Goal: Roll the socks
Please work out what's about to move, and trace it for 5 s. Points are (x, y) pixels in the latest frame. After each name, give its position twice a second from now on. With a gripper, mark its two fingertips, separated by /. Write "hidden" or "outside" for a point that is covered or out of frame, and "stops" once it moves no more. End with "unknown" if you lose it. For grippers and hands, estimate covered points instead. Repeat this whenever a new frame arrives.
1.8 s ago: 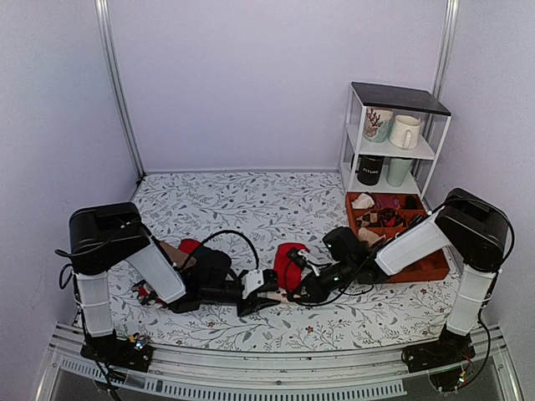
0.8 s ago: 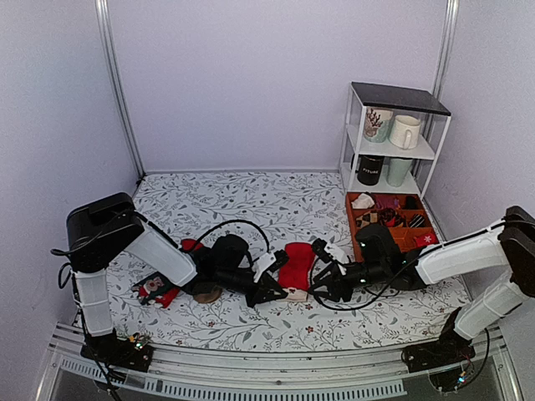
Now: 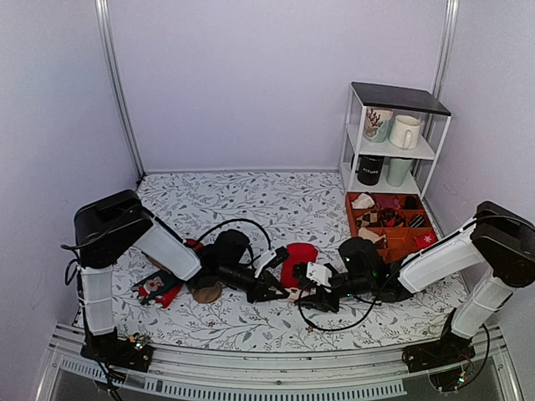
robot's left gripper: (284, 298)/(284, 298) (284, 298)/(284, 298) (278, 289)/(280, 295) (259, 285)/(262, 302) (279, 282)/(281, 297) (281, 290)/(281, 303) (282, 293)/(282, 303) (283, 293)/(284, 306) (282, 295)/(282, 301) stops
robot's right gripper: (295, 303)/(297, 286) (292, 296)/(294, 290) (286, 293)/(287, 291) (287, 294)/(288, 292) (290, 297)/(290, 296) (291, 297)/(291, 297) (291, 298)/(292, 298) (291, 298)/(292, 298) (291, 299)/(292, 298) (293, 298)/(294, 297) (305, 303)/(309, 289)

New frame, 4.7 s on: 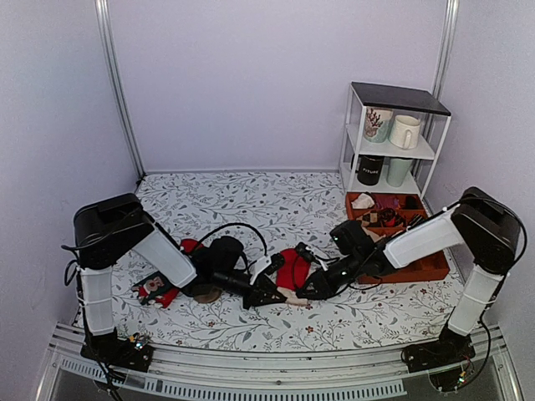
red sock pair with beige end: (293, 275) (292, 275) (292, 276) (290, 275) (285, 277) (278, 283) (278, 285) (280, 285) (284, 286) (286, 283) (287, 282)
robot's left gripper: (282, 298)/(283, 299) (280, 298)/(280, 299) (280, 298)/(280, 299) (280, 299)/(280, 300) (263, 291)/(266, 300) (242, 252)/(256, 287) (265, 290)/(265, 315) (271, 294)/(271, 312) (276, 301)/(276, 302) stops
robot's right gripper: (299, 294)/(302, 291) (298, 310)/(302, 292) (292, 300)/(295, 283) (288, 298)/(289, 293) (282, 298)/(284, 295) (276, 304)/(277, 302) (279, 305)/(280, 304) (281, 306)/(282, 305) (283, 306)/(284, 305) (294, 298)/(298, 289) (289, 307)/(290, 287)

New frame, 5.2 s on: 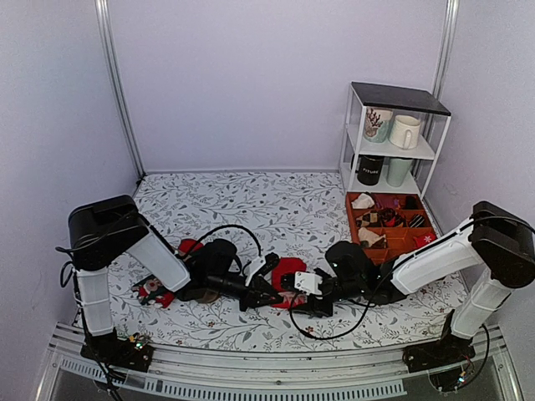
red sock pair with beige end: (288, 282) (285, 282) (277, 284) (273, 287) (274, 287) (275, 287) (278, 286) (281, 286) (282, 288) (279, 289) (273, 292)
robot's left gripper: (279, 301)/(279, 302) (277, 301)/(277, 302) (253, 287)/(261, 314) (248, 266)/(258, 303) (262, 287)/(265, 308) (265, 296)/(266, 305) (271, 300)/(271, 302) (272, 304)/(272, 305) (272, 304)/(272, 305) (271, 303)/(272, 307) (251, 284)/(254, 301)
robot's right gripper: (289, 310)/(290, 290) (284, 303)/(285, 297) (272, 305)/(273, 301) (275, 305)/(276, 302) (275, 306)/(276, 303) (275, 306)/(276, 304) (286, 307)/(290, 299) (288, 310)/(290, 289) (285, 312)/(287, 291) (281, 308)/(282, 301) (278, 309)/(279, 304)

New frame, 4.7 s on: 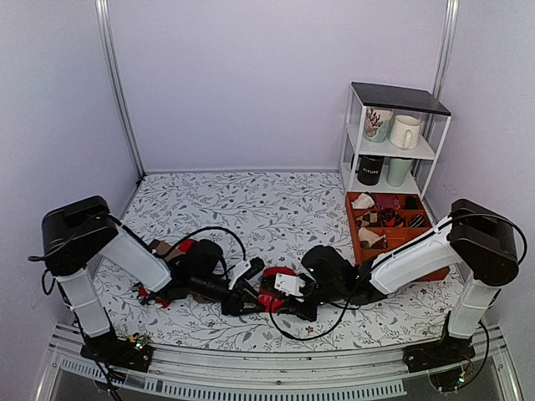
red sock pair with beige end: (276, 290) (271, 293) (271, 295) (272, 296) (274, 296) (276, 297) (277, 299) (276, 300) (274, 301) (272, 305) (270, 309)
robot's left gripper: (262, 300)/(264, 308) (257, 282)/(260, 301) (266, 295)/(266, 313) (262, 301)/(264, 317) (266, 307)/(267, 314) (271, 313)/(271, 314) (270, 316)/(270, 317) (270, 316)/(270, 318) (265, 309)/(268, 322) (244, 300)/(250, 327) (260, 313)/(261, 332)
robot's right gripper: (278, 309)/(279, 302) (275, 311)/(276, 307) (275, 312)/(276, 310) (278, 314)/(278, 312) (279, 314)/(280, 312) (281, 310)/(284, 304) (284, 312)/(284, 291) (279, 321)/(279, 305) (274, 317)/(275, 310) (272, 323)/(272, 318) (272, 322)/(272, 319)

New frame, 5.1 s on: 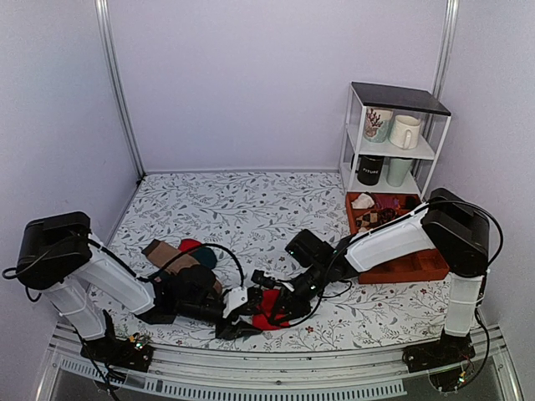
red sock pair with beige end: (270, 309) (269, 309) (271, 310) (273, 312) (275, 315) (275, 316) (268, 320) (267, 322) (266, 322) (270, 323) (279, 326)
robot's left gripper: (261, 315)/(262, 332) (258, 303)/(263, 332) (262, 318)/(263, 327) (265, 324)/(265, 326) (266, 328)/(267, 329) (265, 329)/(266, 330) (256, 317)/(258, 329) (255, 309)/(256, 333) (258, 320)/(260, 341) (263, 330)/(263, 333) (272, 336)/(273, 339)
robot's right gripper: (272, 323)/(273, 320) (272, 323)/(273, 320) (272, 323)/(273, 320) (282, 317)/(285, 305) (283, 331)/(281, 307) (280, 333)/(279, 317) (274, 335)/(273, 327) (273, 334)/(273, 330) (273, 334)/(273, 330) (274, 335)/(274, 331) (291, 327)/(293, 309)

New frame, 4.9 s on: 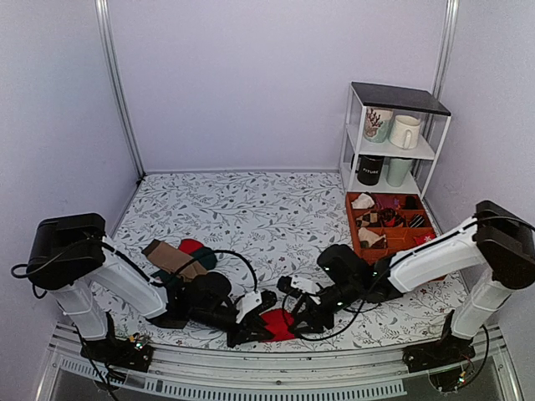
red sock pair with beige end: (278, 325) (283, 331) (282, 332) (280, 332) (277, 331) (284, 332) (291, 333) (296, 333) stops
robot's left gripper: (271, 334)/(271, 337) (275, 339)/(276, 342) (275, 339)/(275, 342) (258, 316)/(260, 330) (266, 322)/(267, 340) (271, 331)/(271, 337) (286, 334)/(286, 335) stops
robot's right gripper: (289, 330)/(291, 316) (284, 341)/(281, 321) (281, 340)/(281, 333) (277, 333)/(277, 329) (279, 331)/(279, 329) (279, 332)/(280, 330) (295, 325)/(298, 315) (299, 317)/(306, 296) (302, 323)/(315, 308) (302, 336)/(319, 320) (296, 341)/(309, 328)

